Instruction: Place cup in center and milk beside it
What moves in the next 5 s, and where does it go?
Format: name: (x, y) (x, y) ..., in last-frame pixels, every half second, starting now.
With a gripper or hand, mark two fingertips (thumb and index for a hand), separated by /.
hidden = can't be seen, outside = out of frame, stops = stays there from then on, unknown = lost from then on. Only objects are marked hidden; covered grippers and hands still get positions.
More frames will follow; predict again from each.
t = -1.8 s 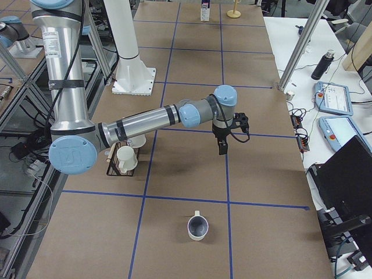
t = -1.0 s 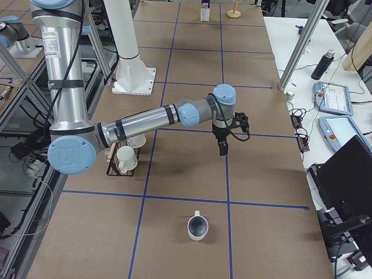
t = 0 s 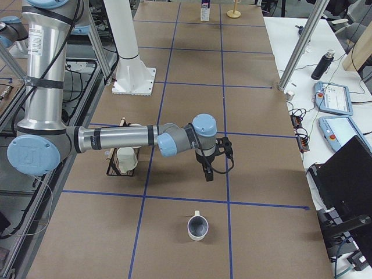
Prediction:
white cup with dark interior: (198, 227) (198, 227) (198, 227) (198, 227) hidden hidden hidden (220, 198) (226, 141) (229, 98) (226, 91)
robot's right gripper: (204, 163)/(209, 180) (202, 193)/(209, 213) (204, 209)/(210, 230) (202, 220)/(205, 243) (195, 227)/(196, 250) (196, 233)/(195, 250) (207, 234)/(207, 235) (231, 191)/(232, 191) (243, 131)/(243, 131) (231, 95)/(232, 96) (228, 78)/(229, 79)

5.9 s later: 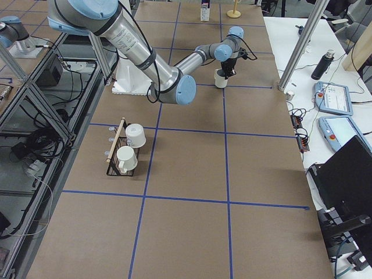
robot's left gripper: outside/(206, 4) outside/(206, 4) outside/(206, 4) outside outside outside outside outside outside outside/(208, 0) outside/(209, 1)
robot's right gripper: (225, 80)/(225, 80) (224, 81)/(225, 81) (224, 75)/(229, 80) (232, 79)/(239, 89) (232, 94)/(239, 106) (230, 98)/(237, 110) (229, 104)/(235, 117) (226, 133)/(231, 150) (219, 159)/(223, 177) (217, 162)/(221, 181) (217, 163)/(221, 181)

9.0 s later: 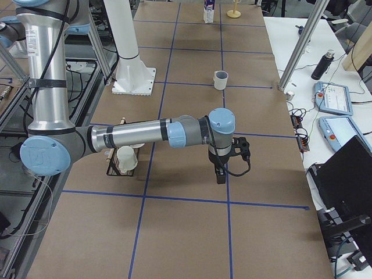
blue and white milk carton: (209, 11) (209, 11) (209, 11) (209, 11) (214, 10) (219, 12) (221, 25) (224, 38) (226, 49) (229, 60) (230, 64)
human hand: outside outside outside outside outside outside outside (365, 89)/(360, 86) (355, 90)/(349, 87) (346, 91)/(339, 89) outside
robot's left gripper: outside/(212, 2) outside/(212, 4) (209, 1)/(212, 5) (209, 2)/(211, 5) (212, 1)/(214, 4) outside/(221, 2) (227, 10)/(227, 14) (227, 33)/(227, 37) (229, 49)/(230, 54) (232, 53)/(232, 58) (233, 55)/(233, 60)

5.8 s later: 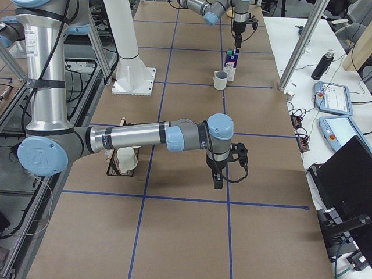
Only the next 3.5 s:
robot's left gripper: (235, 47)/(236, 54) (234, 31)/(235, 37) (228, 13)/(226, 19) (216, 1)/(213, 7) outside/(207, 1) stops
robot's right gripper: (214, 168)/(217, 187) (215, 167)/(218, 186) (216, 165)/(219, 184) (216, 162)/(219, 181) (216, 156)/(219, 174) (216, 152)/(219, 169) stops

